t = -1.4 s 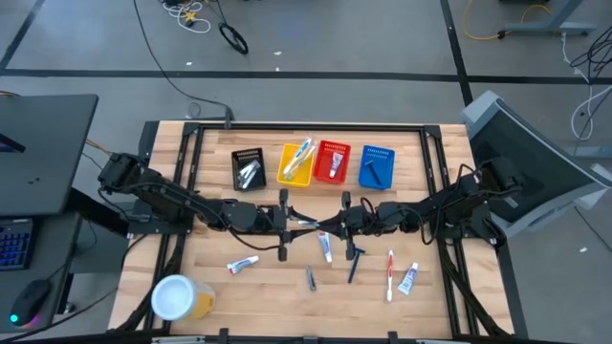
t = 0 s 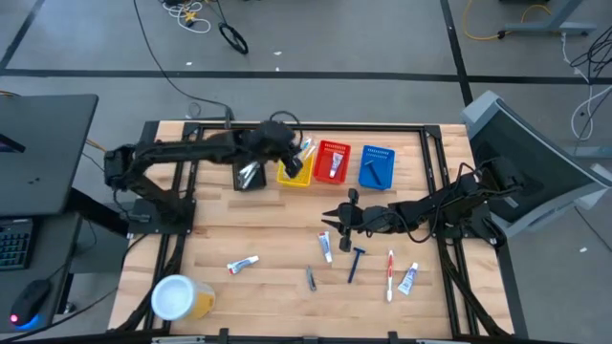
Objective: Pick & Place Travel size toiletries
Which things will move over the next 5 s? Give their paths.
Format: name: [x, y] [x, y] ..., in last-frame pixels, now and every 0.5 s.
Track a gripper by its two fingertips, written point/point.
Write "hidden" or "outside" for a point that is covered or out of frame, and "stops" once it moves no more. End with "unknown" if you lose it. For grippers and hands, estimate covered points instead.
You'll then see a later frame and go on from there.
red and white toothbrush: [390, 276] [390, 276] [390, 276] [390, 276] [390, 276] [390, 276] [390, 276] [390, 276] [386, 270] [386, 268] [382, 264]
robot's left gripper: [300, 149]/[301, 149] [297, 157]/[298, 158] [297, 153]/[299, 156] [302, 159]/[307, 165] [314, 190]/[316, 198] stops
robot's right gripper: [322, 220]/[323, 214] [322, 220]/[323, 214] [322, 220]/[323, 214] [322, 210]/[324, 205] [320, 222]/[321, 216] [330, 223]/[331, 217] [369, 239]/[373, 236] [393, 262]/[400, 261] [385, 257]/[392, 257] [388, 253]/[391, 253] [381, 248]/[382, 247]

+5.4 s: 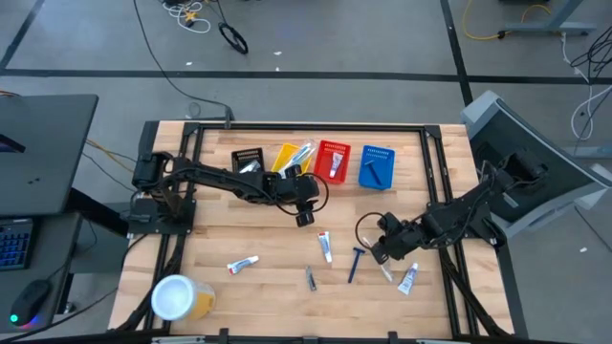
red and white toothbrush: [378, 260] [375, 258] [373, 257] [372, 257] [368, 252] [364, 248] [363, 248] [359, 249] stops
dark blue razor: [355, 264] [355, 264] [355, 264] [354, 265] [352, 267] [352, 268] [352, 268] [350, 270] [347, 272] [347, 273] [344, 276]
robot's left gripper: [315, 191]/[317, 200] [318, 200]/[319, 208] [331, 218]/[330, 227] [330, 218]/[330, 227] [331, 218]/[331, 227] [331, 217]/[331, 226] stops
robot's right gripper: [375, 246]/[375, 246] [367, 238]/[367, 238] [362, 238]/[363, 237] [365, 245]/[367, 242] [360, 245]/[361, 242] [358, 239]/[359, 236] [365, 246]/[366, 242] [362, 245]/[364, 239] [355, 247]/[357, 242] [349, 248]/[350, 241] [349, 251]/[350, 245]

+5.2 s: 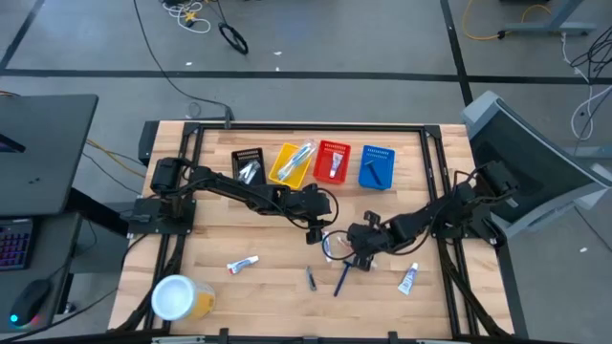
red and white toothbrush: [357, 252] [362, 242] [359, 235] [355, 222] [351, 209] [351, 204] [346, 202] [331, 205] [315, 210] [312, 207] [310, 206]
robot's left gripper: [330, 213]/[331, 222] [330, 213]/[331, 222] [330, 213]/[331, 222] [329, 216]/[332, 223] [330, 215]/[332, 224] [321, 199]/[322, 207] [318, 199]/[318, 204] [314, 203]/[314, 208] [317, 212]/[314, 223] [318, 208]/[316, 220] [318, 210]/[318, 212]
robot's right gripper: [351, 245]/[353, 238] [358, 232]/[359, 229] [356, 226]/[357, 226] [351, 212]/[351, 212] [345, 205]/[345, 205] [356, 202]/[356, 202] [353, 203]/[353, 203] [334, 210]/[334, 210] [321, 214]/[321, 214] [316, 209]/[316, 209] [317, 208]/[317, 208]

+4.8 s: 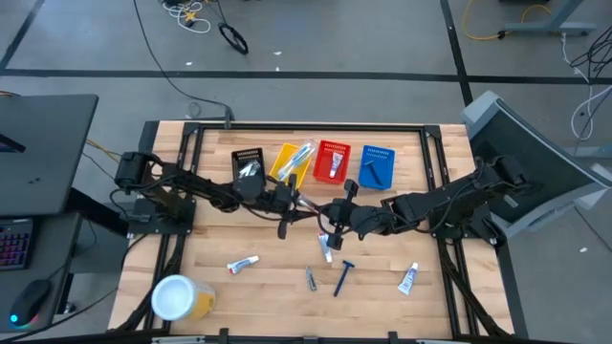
red and white toothbrush: [311, 206] [308, 203] [307, 169] [296, 155] stops
robot's left gripper: [319, 208]/[318, 214] [318, 210]/[318, 211] [309, 173]/[310, 174] [289, 153]/[290, 153] [288, 158]/[290, 160] [288, 152]/[292, 158] [302, 165]/[305, 172] [311, 217]/[309, 228] [270, 248]/[270, 260] [250, 250]/[253, 262] [241, 254]/[244, 266]
robot's right gripper: [316, 208]/[316, 208] [318, 213]/[319, 212] [331, 219]/[333, 216] [330, 223]/[332, 221] [332, 226]/[333, 223] [328, 223]/[329, 220] [328, 225]/[329, 222] [328, 233]/[329, 230] [325, 230]/[325, 227] stops

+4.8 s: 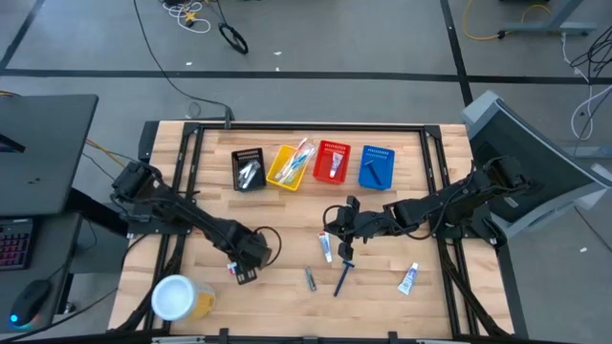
red-capped toothpaste tube: [243, 264] hidden hidden hidden [294, 237] [295, 236] [298, 232] [300, 232] [301, 232] [317, 200] [332, 166]
robot's left gripper: [243, 255]/[246, 267] [244, 254]/[246, 263] [247, 252]/[248, 256] [283, 239]/[284, 243] [296, 234]/[296, 238] [296, 233]/[297, 237] [298, 230]/[298, 234] [300, 230]/[301, 234] [300, 230]/[301, 235] [300, 226]/[302, 234] [301, 222]/[302, 230]
robot's right gripper: [324, 230]/[325, 227] [325, 232]/[325, 229] [325, 230]/[326, 224] [316, 241]/[316, 233] [306, 238]/[307, 231] [306, 239]/[306, 232] [306, 237]/[307, 230] [304, 235]/[305, 228] [305, 234]/[305, 230] [309, 226]/[310, 222] [333, 169]/[336, 167]

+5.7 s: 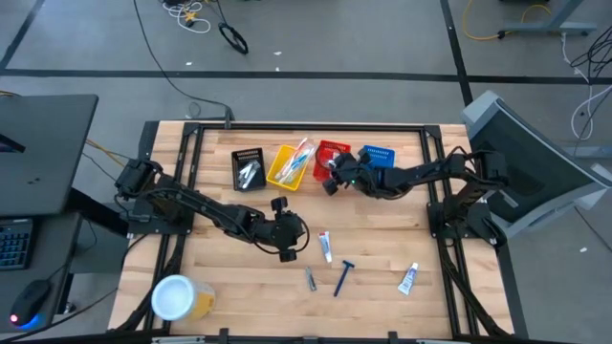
dark blue razor: [342, 278] [342, 278] [342, 278] [343, 276] [343, 274] [343, 272] [351, 244] [364, 197] [368, 186] [372, 176] [375, 169]
robot's right gripper: [330, 164]/[334, 161] [322, 182]/[326, 175] [344, 278]/[341, 269] [344, 287]/[340, 279] [342, 280]/[339, 272] [342, 274]/[340, 271] [346, 240]/[346, 238] [360, 194]/[361, 192] [365, 188]/[367, 185] [369, 173]/[371, 171] [371, 160]/[375, 158]

